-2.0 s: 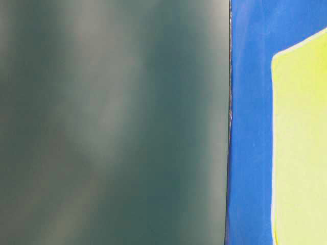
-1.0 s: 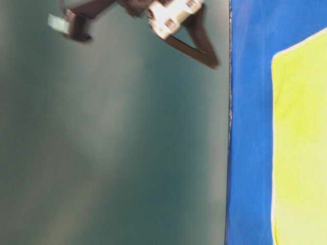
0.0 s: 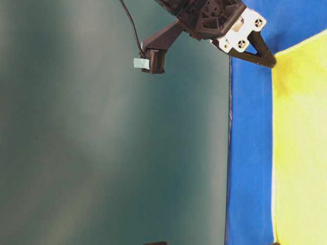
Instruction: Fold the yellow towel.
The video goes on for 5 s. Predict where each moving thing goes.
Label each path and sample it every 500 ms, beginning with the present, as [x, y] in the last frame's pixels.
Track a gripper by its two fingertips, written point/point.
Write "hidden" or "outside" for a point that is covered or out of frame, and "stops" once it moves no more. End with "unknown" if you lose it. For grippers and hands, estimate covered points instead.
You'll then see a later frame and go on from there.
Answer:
yellow towel: [302, 145] [300, 143] [295, 144] [305, 141] [322, 114] [321, 77] [322, 75] [324, 80] [325, 113] [325, 144] [321, 123]
right gripper: [272, 66]/[275, 62] [261, 69]/[264, 65] [254, 71]/[257, 66] [278, 60]/[282, 54] [326, 35]/[326, 27] [326, 28]/[326, 22] [314, 32]/[318, 23] [285, 45]/[297, 32] [306, 44]/[312, 34] [326, 43]/[326, 36] [319, 47]/[320, 40]
left gripper: [276, 242]/[279, 244] [260, 240]/[264, 242] outside outside outside outside outside outside outside outside outside

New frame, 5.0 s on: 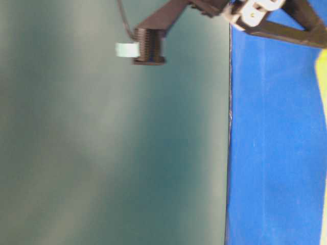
yellow towel: [324, 122] [277, 130] [272, 113] [268, 96] [269, 78] [273, 48] [273, 6] [293, 59] [294, 76] [298, 88] [298, 95]
right gripper: [326, 48]/[326, 41] [226, 35]/[230, 28] [205, 57]/[209, 51] [185, 79]/[188, 74] [173, 90]/[176, 85] [175, 85]/[178, 80] outside [206, 84]/[209, 79] [215, 104]/[219, 99] [219, 111]/[222, 107] [190, 87]/[193, 83]
left gripper: outside outside outside outside [216, 71]/[225, 79] [220, 42]/[230, 51] outside [326, 89]/[326, 102] [326, 113]/[326, 127] [317, 120]/[326, 133] [259, 190]/[274, 215]

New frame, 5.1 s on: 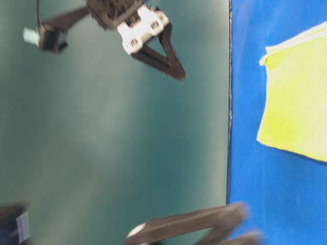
yellow towel: [297, 96] [297, 96] [297, 96] [297, 96] [298, 96] [298, 96] [294, 96] [288, 97] [287, 96] [302, 92] [316, 91]
right gripper: [182, 80]/[185, 76] [188, 67]/[191, 63] [194, 54]/[198, 50] [220, 52]/[223, 48] [264, 64]/[267, 59] [270, 65]/[272, 61] [267, 63]/[270, 59] [252, 62]/[256, 57] [246, 56]/[251, 51] [279, 35]/[284, 27] [326, 13]/[326, 6]
left gripper: [244, 208]/[261, 236] [216, 191]/[229, 210] [188, 174]/[197, 184] [198, 153]/[204, 157] [254, 132]/[259, 135] [264, 136]/[268, 139] [249, 136]/[253, 139] [236, 139]/[241, 143] [240, 145]/[246, 149] [292, 158]/[299, 165] [326, 182]/[326, 193]

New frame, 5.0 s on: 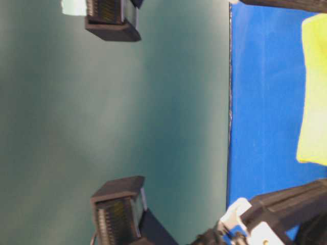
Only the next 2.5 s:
right gripper: [326, 13]/[326, 6] outside [326, 12]/[326, 3] [265, 6]/[272, 2] [136, 6]/[141, 3] outside
left gripper: [326, 181]/[326, 192] [326, 189]/[326, 201] [326, 183]/[326, 216] [280, 201]/[307, 230] outside outside

